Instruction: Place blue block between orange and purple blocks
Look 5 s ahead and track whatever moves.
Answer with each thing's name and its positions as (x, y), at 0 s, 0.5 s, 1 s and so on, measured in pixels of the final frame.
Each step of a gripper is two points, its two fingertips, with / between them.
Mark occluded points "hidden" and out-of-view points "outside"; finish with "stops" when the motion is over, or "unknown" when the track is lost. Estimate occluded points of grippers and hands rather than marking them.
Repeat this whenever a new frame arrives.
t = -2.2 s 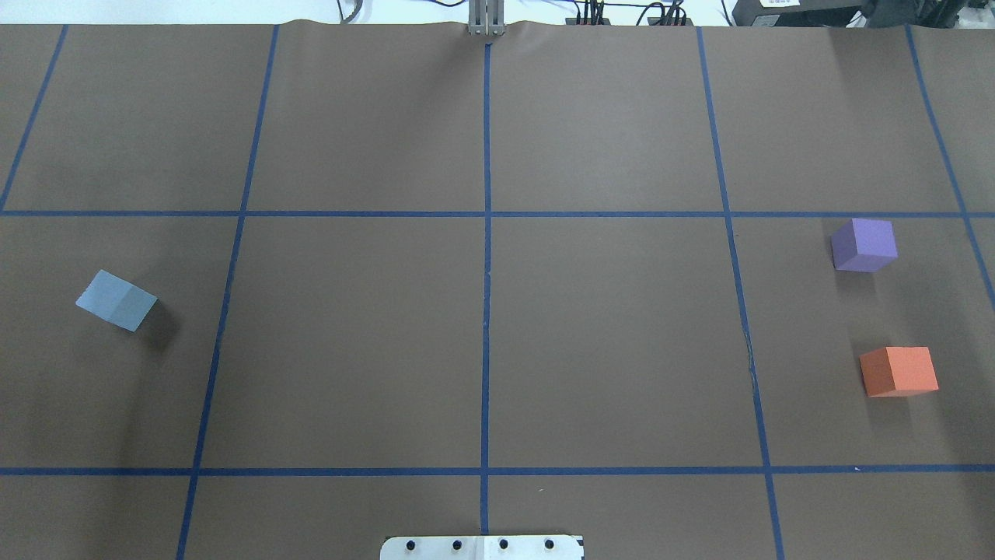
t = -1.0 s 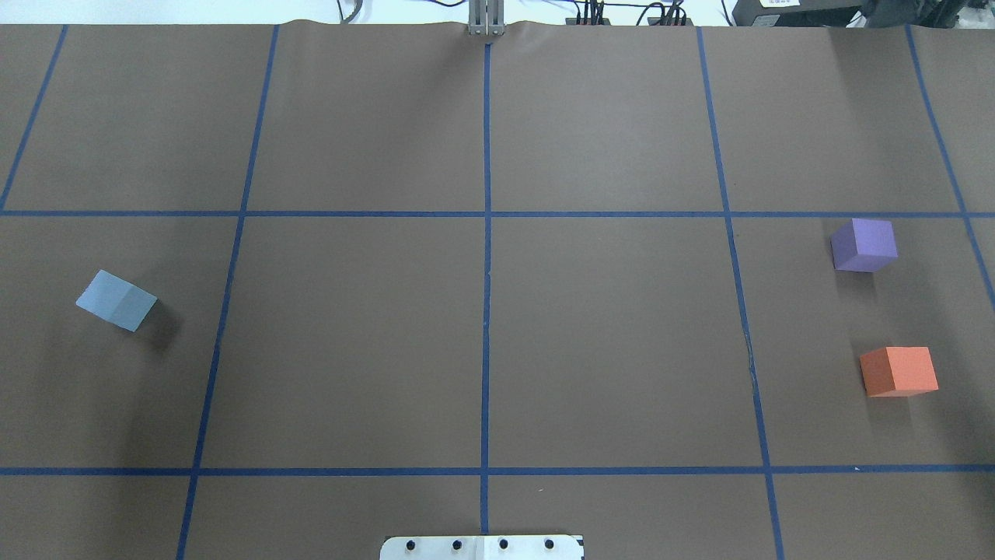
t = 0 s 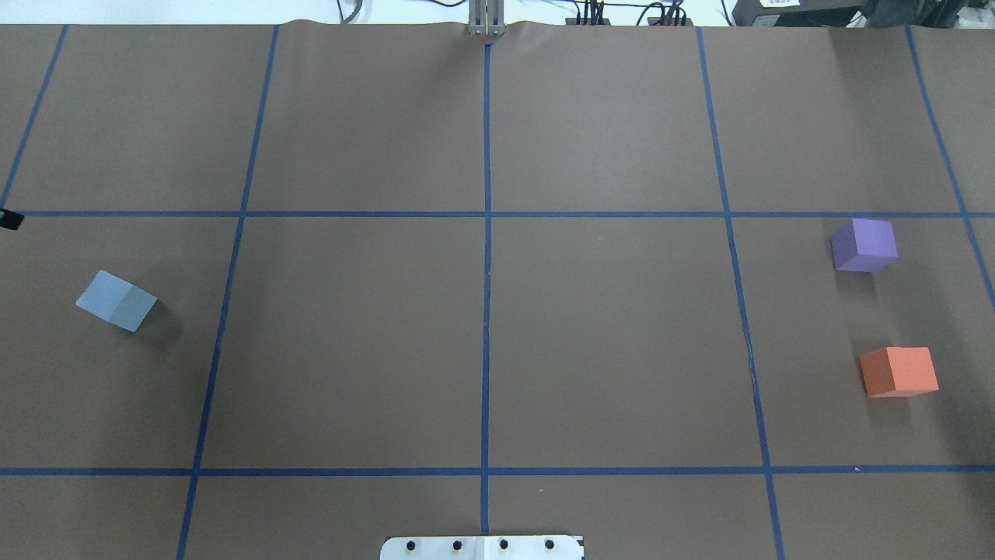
light blue block: (117, 300) (117, 300) (117, 300) (117, 300) (120, 300) (143, 292) (248, 273) (453, 280) (499, 289) stops
robot's left gripper: outside/(24, 225) (67, 237)/(108, 264) (78, 254)/(119, 281) (87, 276)/(130, 299) (92, 292)/(136, 316) (121, 292)/(148, 304) (264, 255)/(297, 261) (462, 282)/(498, 282) (487, 284)/(522, 284) (443, 240)/(504, 244) (236, 189)/(295, 209)
robot's right gripper: outside outside outside outside outside outside outside outside outside outside (765, 194)/(826, 193)

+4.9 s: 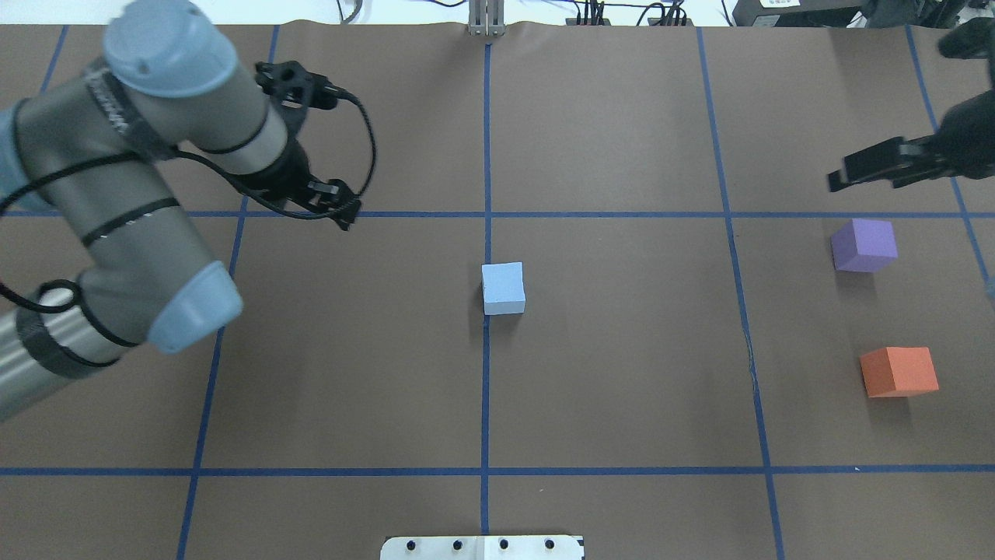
light blue block: (504, 289) (504, 289) (504, 289) (504, 289) (508, 284) (514, 276) (572, 251) (698, 234) (828, 246) (846, 258) (864, 270)
robot's left gripper: (289, 205)/(349, 221) (31, 137)/(97, 162) outside outside outside outside outside outside stops
robot's right gripper: (832, 186)/(890, 182) (579, 251)/(646, 252) (482, 298)/(546, 296) (480, 293)/(539, 285) (474, 283)/(530, 276) (483, 277)/(518, 273) (559, 235)/(596, 233) (706, 211)/(745, 205) (835, 242)/(870, 238) (876, 267)/(911, 268) (865, 263)/(897, 266)

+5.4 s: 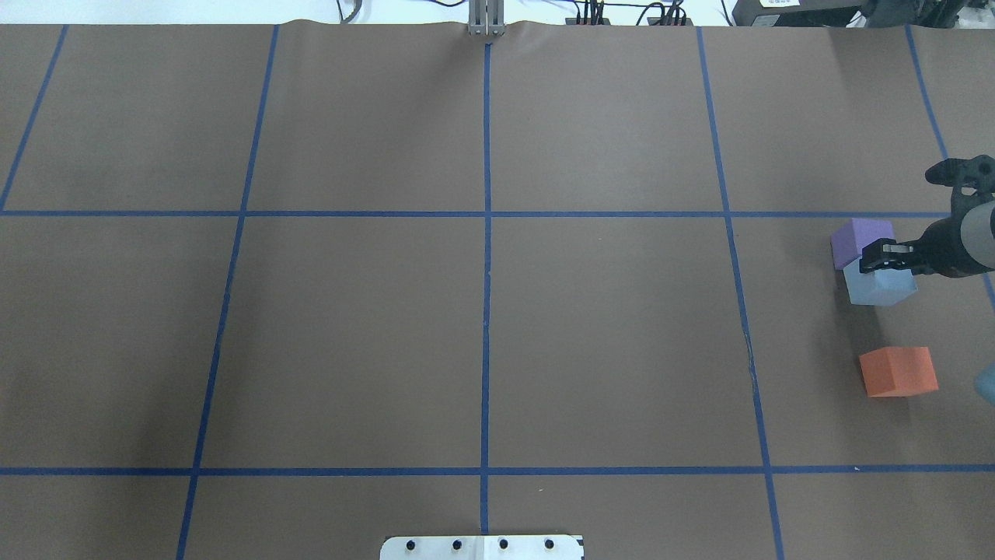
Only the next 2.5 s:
robot's right gripper: (864, 267)/(899, 270) (855, 267)/(915, 271) (930, 232)/(992, 229) outside outside outside

